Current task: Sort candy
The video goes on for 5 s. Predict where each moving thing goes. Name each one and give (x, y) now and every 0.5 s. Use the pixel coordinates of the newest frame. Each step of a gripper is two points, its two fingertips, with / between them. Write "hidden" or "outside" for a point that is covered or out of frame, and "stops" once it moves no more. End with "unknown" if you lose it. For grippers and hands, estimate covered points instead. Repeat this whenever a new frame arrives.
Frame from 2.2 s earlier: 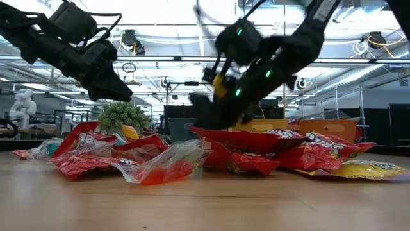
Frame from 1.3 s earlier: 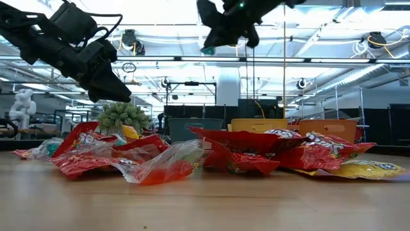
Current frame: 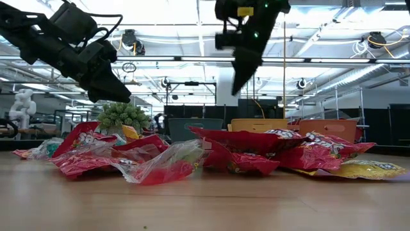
robot's left gripper: (129, 102)/(130, 95) (130, 101)/(130, 95) (129, 102)/(129, 96) (127, 105)/(128, 99) (127, 105)/(128, 99) (127, 104)/(128, 98) (128, 103)/(128, 97) (128, 104)/(130, 97) (118, 111)/(121, 106) (111, 98)/(113, 92) (109, 97)/(111, 91)
robot's right gripper: (233, 96)/(234, 94) (232, 134)/(227, 129) (216, 139)/(214, 135) (219, 146)/(217, 142) (222, 150)/(221, 149) (193, 89)/(193, 89) (191, 80)/(195, 79) (160, 69)/(171, 73) (118, 99)/(132, 103) (102, 129)/(118, 133) (143, 152)/(148, 150)

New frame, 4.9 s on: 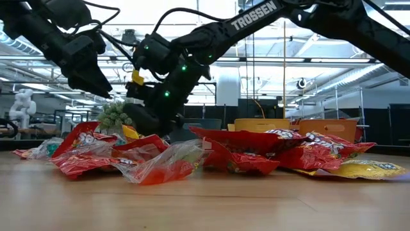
red candy in clear wrapper: hidden (157, 92) (201, 79) hidden hidden hidden hidden hidden hidden hidden hidden
red candy packet: hidden hidden hidden hidden hidden hidden hidden hidden (250, 84) (271, 57) (309, 61)
robot's left gripper: (109, 97)/(111, 91) (109, 97)/(111, 90) (109, 97)/(110, 89) (110, 96)/(111, 88) (109, 97)/(111, 89) (114, 93)/(115, 84) (127, 76)/(128, 67) (129, 71)/(127, 59) (131, 67)/(129, 55) stops
robot's right gripper: (136, 153)/(145, 151) (158, 91)/(158, 92) (204, 87)/(206, 87) (216, 96)/(226, 97) (238, 82)/(248, 81) (285, 63)/(296, 63) (250, 78)/(259, 84) (241, 148)/(251, 146) (249, 139)/(250, 139) (272, 38)/(272, 38) (314, 63)/(315, 64)

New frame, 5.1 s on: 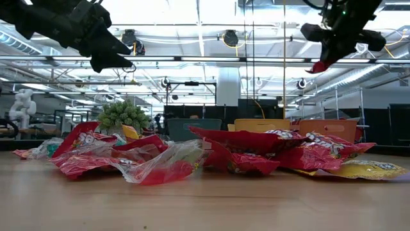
red candy packet: (37, 153) (37, 153) (37, 153) (37, 153) (37, 153) (37, 153) (36, 153) (33, 139) (100, 111) (213, 79) (287, 84)
robot's left gripper: (132, 65)/(131, 53) (133, 65)/(131, 53) (132, 69)/(133, 55) (132, 66)/(133, 45) (97, 92)/(104, 75) (53, 135)/(67, 128) (29, 158)/(31, 165) (20, 149)/(21, 152) (88, 90)/(89, 90) (223, 59)/(224, 58) (302, 76)/(306, 75)
robot's right gripper: (320, 67)/(322, 68) (311, 67)/(329, 70) (307, 72)/(330, 77) (309, 72)/(330, 78) (313, 66)/(332, 74) (314, 64)/(332, 74) (318, 71)/(335, 79) (314, 72)/(332, 78) (316, 68)/(334, 77) (335, 79)/(357, 89) (344, 88)/(376, 101)

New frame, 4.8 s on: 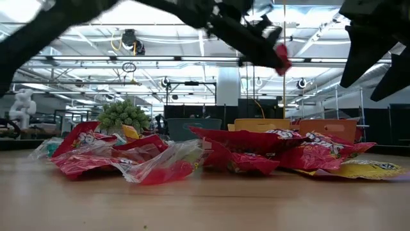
red candy packet: (281, 60) (295, 120) hidden hidden hidden hidden hidden hidden hidden hidden hidden
red Skittles packet: (277, 141) (277, 141) (277, 141) (277, 141) (277, 141) (277, 141) (281, 147) (282, 150) (279, 151) stops
red Skittles packet: (322, 151) (322, 151) (322, 151) (322, 151) (322, 151) (322, 151) (329, 152) (333, 153) stops
yellow M&M's packet: (354, 170) (354, 170) (354, 170) (354, 170) (354, 170) (354, 170) (361, 172) (365, 173) stops
robot's left gripper: (282, 66)/(283, 66) (303, 88)/(312, 86) (300, 86)/(311, 84) (261, 59)/(268, 53) (234, 46)/(238, 42) (150, 19)/(149, 11) (122, 8)/outside (113, 32)/(109, 26) (110, 42)/(107, 39) (104, 46)/(100, 43) (104, 46)/(100, 43)
robot's right gripper: (342, 88)/(371, 100) (349, 91)/(383, 105) (349, 91)/(383, 105) (342, 87)/(374, 101) (338, 82)/(364, 98) (305, 86)/(312, 94) (292, 175)/(301, 173) (310, 100)/(311, 101) (262, 49)/(262, 49) (251, 43)/(253, 45) (250, 43)/(253, 45)

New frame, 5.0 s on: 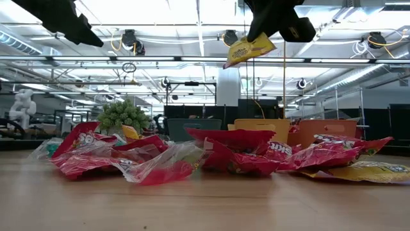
yellow candy packet: (249, 49) (256, 50) (244, 94) (237, 121) hidden hidden hidden hidden hidden hidden hidden
robot's left gripper: (104, 46)/(100, 43) (104, 45)/(100, 42) (104, 45)/(100, 42) (104, 45)/(100, 42) (105, 46)/(101, 43) (105, 46)/(102, 44) (107, 45)/(105, 43) (117, 42)/(118, 40) (118, 42)/(118, 38) (116, 42)/(115, 36) (114, 42)/(112, 38)
robot's right gripper: (250, 43)/(253, 45) (251, 43)/(253, 46) (245, 42)/(249, 46) (247, 44)/(248, 44) (229, 67)/(233, 70) (235, 157)/(247, 156) (240, 115)/(240, 115) (246, 61)/(246, 61) (248, 76)/(256, 77) (246, 76)/(256, 79) (262, 84)/(276, 89)

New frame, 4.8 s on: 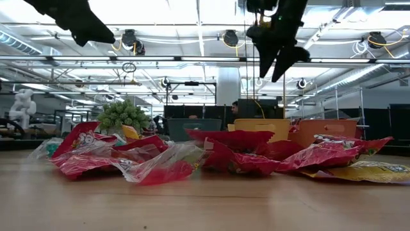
robot's left gripper: (116, 43)/(114, 38) (114, 42)/(110, 37) (110, 40)/(105, 35) (111, 40)/(106, 35) (112, 35)/(108, 29) (113, 36)/(108, 30) (114, 34)/(111, 27) (120, 39)/(116, 26) (114, 58)/(107, 44) (101, 125)/(95, 125) (83, 163)/(83, 165)
robot's right gripper: (262, 78)/(272, 82) (265, 111)/(282, 118) (268, 173)/(287, 175) (282, 85)/(284, 84) (303, 66)/(310, 63) (316, 88)/(327, 80) (296, 67)/(304, 72) (322, 61)/(326, 70) (339, 107)/(340, 114) (382, 125)/(370, 132) outside/(406, 132)

